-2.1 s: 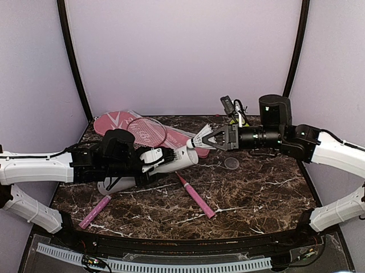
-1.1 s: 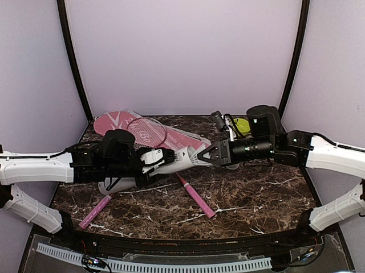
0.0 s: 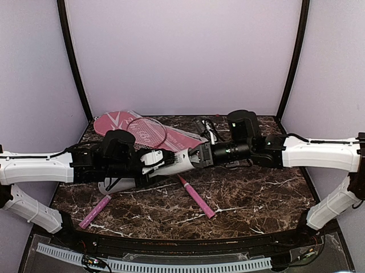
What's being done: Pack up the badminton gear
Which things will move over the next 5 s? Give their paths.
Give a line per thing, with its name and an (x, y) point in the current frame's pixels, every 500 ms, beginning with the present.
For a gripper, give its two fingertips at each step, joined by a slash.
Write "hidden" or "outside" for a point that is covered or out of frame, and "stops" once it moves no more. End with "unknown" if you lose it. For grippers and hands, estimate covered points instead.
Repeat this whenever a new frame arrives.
white shuttlecock tube: (148, 172) (149, 169) (149, 169) (149, 169) (149, 169) (149, 169) (150, 168) (151, 164) (159, 147) (168, 151) (173, 155)
clear plastic lid: (232, 163) (232, 163) (232, 163) (232, 163) (232, 163) (232, 163) (233, 159) (233, 162) (238, 154) (242, 147) (243, 144)
robot's left gripper: (165, 162)/(169, 178) (165, 158)/(169, 173) (164, 156)/(168, 171) (164, 157)/(169, 172) (164, 157)/(169, 172) (165, 157)/(169, 173) (165, 157)/(169, 173) (165, 155)/(170, 170) (167, 126)/(177, 138) (171, 130)/(180, 140) (176, 135)/(184, 145)
robot's right gripper: (181, 161)/(181, 161) (205, 141)/(212, 141) (237, 149)/(247, 152) (240, 165)/(248, 166) (238, 162)/(242, 163) (238, 160)/(240, 160) (237, 161)/(240, 161) (240, 163)/(241, 163) (245, 154)/(245, 154) (251, 145)/(251, 145) (251, 144)/(251, 144)

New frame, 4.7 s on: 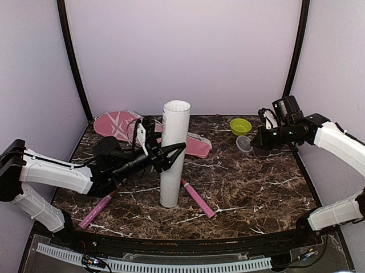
white shuttlecock tube: (173, 154) (173, 157) (172, 159) stops
clear plastic lid: (244, 144) (243, 145) (241, 146) (239, 143) (235, 131) (222, 107) (191, 99) (166, 99) (165, 104) (168, 106) (168, 108)
robot's left gripper: (176, 134)/(185, 145) (176, 136)/(184, 147) (177, 139)/(187, 157) (169, 140)/(179, 160) (146, 141)/(155, 161) (121, 125)/(136, 132) (121, 94)/(134, 93) (128, 99)/(138, 101) (123, 95)/(131, 96) stops
robot's right gripper: (251, 144)/(252, 144) (249, 145)/(250, 145) (248, 146)/(249, 146) (247, 145)/(247, 145) (242, 129)/(242, 129) (232, 110)/(232, 110) (198, 95)/(199, 95) (170, 99)/(170, 99) (172, 105)/(173, 105) (177, 105)/(177, 105) (175, 108)/(175, 108)

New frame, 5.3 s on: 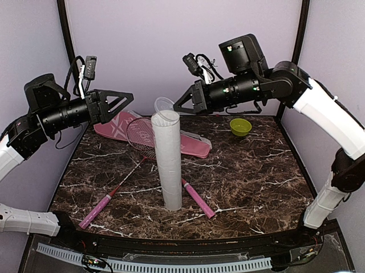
clear plastic lid: (167, 109) (167, 109) (168, 108) (168, 108) (166, 115) stops
robot's left gripper: (124, 95)/(133, 97) (125, 95)/(133, 97) (126, 96)/(134, 98) (126, 96)/(134, 98) (126, 96)/(134, 98) (133, 99)/(141, 102) (140, 104)/(147, 106) (146, 108)/(153, 110) (147, 109)/(153, 111) stops
robot's right gripper: (175, 108)/(175, 108) (177, 107)/(177, 107) (176, 107)/(176, 107) (175, 107)/(175, 107) (174, 108)/(176, 108) (171, 108)/(179, 107) (167, 111)/(180, 110) (166, 116)/(180, 114) (166, 116)/(180, 114) (164, 115)/(179, 114) (161, 115)/(177, 114)

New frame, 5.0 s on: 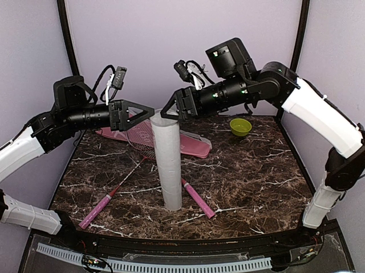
robot's right gripper: (162, 115)/(177, 114) (161, 116)/(177, 116) (161, 117)/(176, 117) (160, 115)/(175, 116) (159, 116)/(174, 117) (159, 115)/(174, 115) (161, 120)/(176, 119) (162, 123)/(176, 123) (163, 116)/(178, 116) (169, 105)/(182, 107) (169, 112)/(181, 113)

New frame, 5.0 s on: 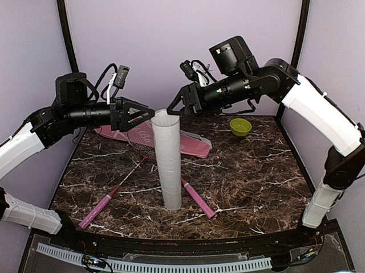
white shuttlecock: (165, 121) (167, 121) (167, 121) (166, 120) (164, 120) (163, 120) (157, 120) (152, 122) hidden hidden hidden
white shuttlecock tube: (169, 160) (170, 160) (169, 160) (169, 160) (168, 160) (168, 160) (165, 160) (163, 159) (200, 154) (238, 150) (273, 149)
clear plastic lid: (165, 118) (167, 118) (167, 118) (166, 118) (164, 117) (163, 117) (157, 117) (154, 119) (194, 110) (233, 101) (269, 98)
robot's left gripper: (149, 110)/(154, 115) (150, 110)/(155, 116) (150, 110)/(155, 115) (146, 105)/(153, 108) (130, 90)/(144, 92) (108, 124)/(124, 126) (107, 132)/(122, 135) (110, 137)/(125, 139) (108, 137)/(122, 139) (108, 138)/(123, 140) (111, 145)/(126, 147)
robot's right gripper: (169, 112)/(181, 113) (171, 116)/(184, 116) (168, 114)/(184, 113) (173, 106)/(190, 104) (175, 139)/(192, 125) (173, 161)/(189, 142) (155, 167)/(172, 149) (145, 161)/(163, 144) (165, 140)/(176, 133) (226, 101)/(239, 99) (264, 123)/(275, 123)

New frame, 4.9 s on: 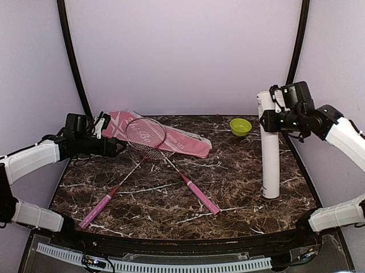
white shuttlecock tube: (270, 146) (275, 160) (272, 170) (272, 173) stops
clear plastic lid: (267, 94) (266, 114) (257, 132) (257, 139) hidden hidden hidden hidden hidden (257, 139) hidden
pink badminton racket: (172, 165) (172, 165) (172, 165) (172, 165) (172, 165) (171, 165) (169, 166) (192, 146) (210, 150) (227, 161) (234, 165)
robot's left gripper: (111, 145)/(126, 147) (114, 150)/(128, 151) (116, 150)/(129, 152) (114, 150)/(129, 151) (109, 146)/(125, 147) (106, 143)/(122, 144) (106, 143)/(122, 144) (108, 139)/(123, 139) (166, 139)/(180, 144) (192, 147)/(205, 157) (198, 148)/(208, 158)
robot's right gripper: (262, 120)/(273, 120) (265, 135)/(276, 136) (257, 149)/(269, 150) (256, 139)/(272, 140) (195, 170)/(210, 165) (171, 178)/(182, 173) (175, 175)/(175, 174) (192, 153)/(193, 152) (235, 177)/(236, 177) (237, 174)/(238, 174) (234, 172)/(235, 172)

